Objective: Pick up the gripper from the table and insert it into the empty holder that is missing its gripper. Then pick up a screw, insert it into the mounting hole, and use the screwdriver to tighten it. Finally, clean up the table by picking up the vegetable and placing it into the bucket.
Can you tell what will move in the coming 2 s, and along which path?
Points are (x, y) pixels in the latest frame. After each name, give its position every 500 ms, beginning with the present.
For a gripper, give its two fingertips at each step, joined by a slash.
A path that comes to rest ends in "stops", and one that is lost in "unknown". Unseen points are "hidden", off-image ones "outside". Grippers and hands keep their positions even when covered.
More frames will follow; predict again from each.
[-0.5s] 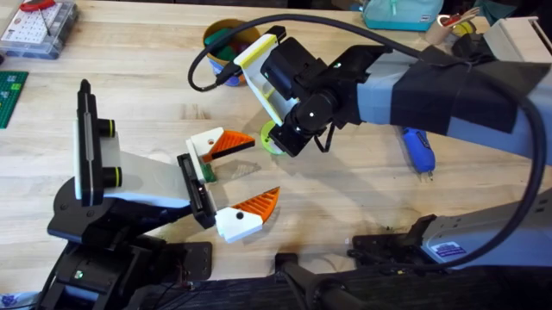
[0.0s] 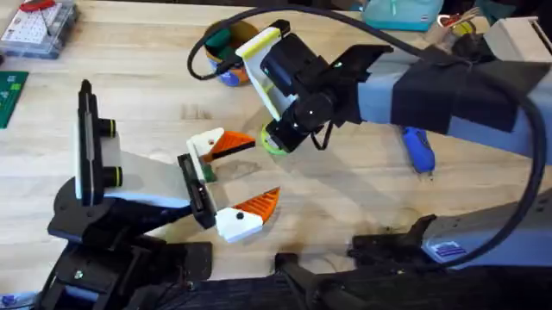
right gripper: (275, 140)/(283, 130) (275, 143)/(293, 120) (274, 152)/(289, 129) (274, 152)/(288, 131) (275, 148)/(284, 135)

